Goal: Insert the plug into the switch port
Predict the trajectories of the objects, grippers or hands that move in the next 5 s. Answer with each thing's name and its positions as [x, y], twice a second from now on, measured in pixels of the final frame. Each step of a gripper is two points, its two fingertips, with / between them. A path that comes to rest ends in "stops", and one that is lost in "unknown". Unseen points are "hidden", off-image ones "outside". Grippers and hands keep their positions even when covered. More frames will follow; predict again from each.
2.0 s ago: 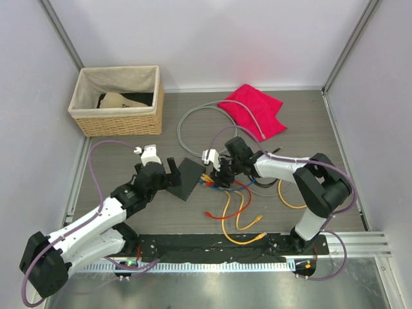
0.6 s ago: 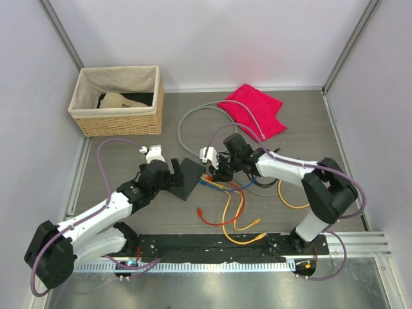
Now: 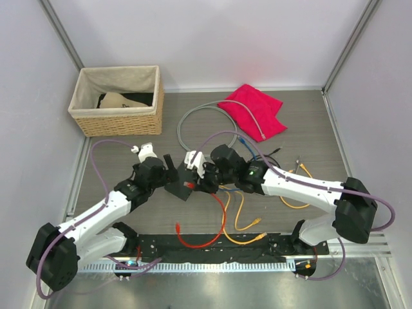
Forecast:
red ethernet cable: [203, 218] [201, 214] [200, 209] [200, 208] [200, 208] [201, 207] [201, 207] [201, 205] [201, 205] [203, 206] [203, 208]
robot's left gripper: [155, 176]/[176, 170] [161, 174]/[181, 169] [170, 174]/[188, 171] [173, 175]/[186, 172] [175, 175]/[186, 172] [175, 175]/[187, 172] [176, 174]/[189, 171] [179, 167]/[195, 164] [183, 166]/[194, 164] [185, 170]/[196, 167] [185, 171]/[196, 168]
robot's right gripper: [195, 187]/[195, 185] [205, 194]/[205, 193] [206, 188]/[207, 186] [206, 189]/[207, 188] [207, 188]/[208, 187] [206, 188]/[208, 186] [206, 186]/[207, 185] [206, 185]/[207, 183] [207, 184]/[208, 182] [208, 185]/[209, 184] [207, 187]/[208, 185]

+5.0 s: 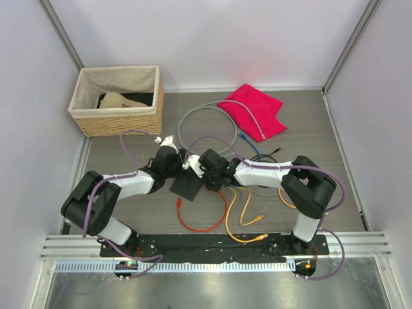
robot's left gripper: [185, 171]/[196, 168] [183, 172]/[194, 170] [180, 174]/[191, 171] [179, 172]/[190, 169] [179, 171]/[191, 168] [180, 171]/[191, 168] [180, 171]/[192, 169] [182, 172]/[193, 170] [182, 172]/[193, 170] [182, 172]/[193, 170] [176, 172]/[189, 169]
robot's right gripper: [207, 187]/[208, 185] [207, 186]/[208, 184] [205, 186]/[206, 184] [204, 189]/[207, 181] [200, 178]/[204, 170] [215, 191]/[219, 184] [215, 189]/[217, 186] [214, 187]/[214, 187] [213, 185]/[213, 185] [211, 186]/[211, 186] [208, 185]/[208, 185]

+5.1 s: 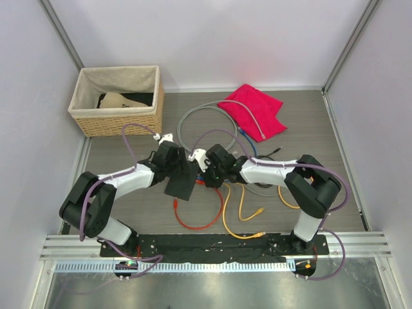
short grey ethernet cable: [263, 182] [263, 182] [263, 182] [263, 182] [263, 182] [264, 182] [253, 155] [242, 126] [229, 139] [221, 168] [221, 172]
curled yellow ethernet cable: [298, 187] [298, 187] [298, 187] [298, 187] [298, 187] [299, 188] [298, 184] [297, 180] stops
robot's left gripper: [175, 171]/[189, 168] [166, 173]/[187, 169] [150, 156]/[173, 154] [144, 165]/[168, 164] [144, 166]/[166, 164] [143, 167]/[166, 165] [143, 167]/[166, 165] [143, 167]/[165, 165] [143, 168]/[165, 165] [161, 163]/[179, 161] [184, 162]/[195, 158]
robot's right gripper: [206, 184]/[207, 184] [207, 161]/[216, 153] [262, 151]/[278, 151] [227, 167]/[237, 162] [222, 172]/[228, 168] [231, 166]/[231, 166] [274, 89]/[274, 89] [264, 53]/[264, 53] [208, 125]/[208, 124] [204, 166]/[204, 166] [198, 176]/[198, 176]

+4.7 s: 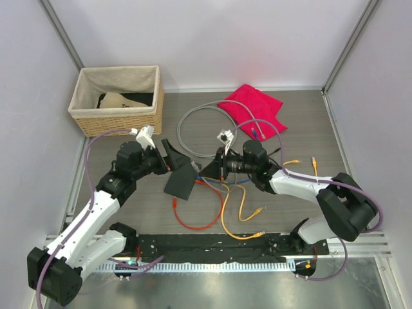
short grey ethernet cable: [221, 172] [221, 172] [220, 172] [218, 169] [217, 169] [217, 169] [221, 169] [228, 169] stops
robot's left gripper: [175, 162]/[189, 158] [189, 164]/[198, 160] [193, 167]/[194, 167] [185, 171]/[186, 170] [185, 174]/[186, 173] [185, 173]/[186, 172] [174, 175]/[189, 166] [161, 174]/[179, 167] [167, 176]/[184, 173] [170, 176]/[184, 173] [171, 175]/[185, 173]
robot's right gripper: [200, 173]/[200, 173] [198, 176]/[198, 176] [199, 178]/[200, 176] [199, 188]/[207, 176] [188, 189]/[195, 178] [186, 178]/[187, 177] [192, 183]/[192, 182] [206, 185]/[206, 184] [203, 191]/[204, 190] [201, 188]/[202, 187] [201, 188]/[202, 187]

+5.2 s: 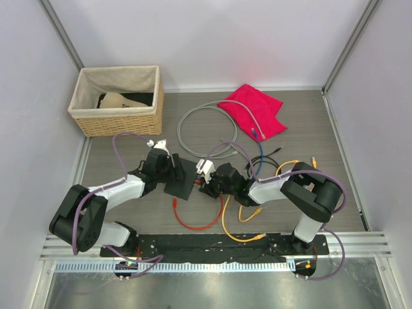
robot's right gripper: [201, 188]/[201, 187] [200, 188]/[201, 187] [199, 188]/[200, 187] [198, 186]/[198, 185] [197, 184]/[197, 183] [197, 188]/[200, 183] [201, 184]/[206, 177] [207, 188]/[210, 183] [208, 187]/[208, 186] stops

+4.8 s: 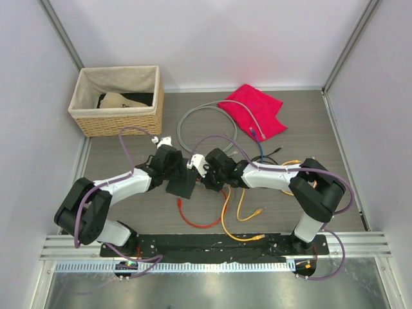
curled yellow ethernet cable: [296, 178] [296, 178] [296, 178] [296, 178] [296, 178] [296, 178] [296, 178] [296, 177] [295, 160] [249, 151] [225, 170]
robot's left gripper: [174, 174]/[187, 171] [175, 174]/[187, 172] [175, 174]/[187, 171] [175, 174]/[187, 171] [173, 171]/[188, 169] [166, 175]/[187, 171] [152, 164]/[175, 160] [150, 171]/[173, 170] [152, 173]/[174, 171] [165, 174]/[185, 172] [182, 171]/[199, 166]
robot's right gripper: [206, 186]/[207, 186] [206, 188]/[206, 187] [205, 187]/[206, 187] [205, 187]/[205, 186] [203, 187]/[204, 186] [211, 162]/[223, 153] [280, 145]/[296, 151] [280, 158]/[289, 164] [284, 157]/[284, 157] [239, 151]/[239, 151] [209, 183]/[209, 183]

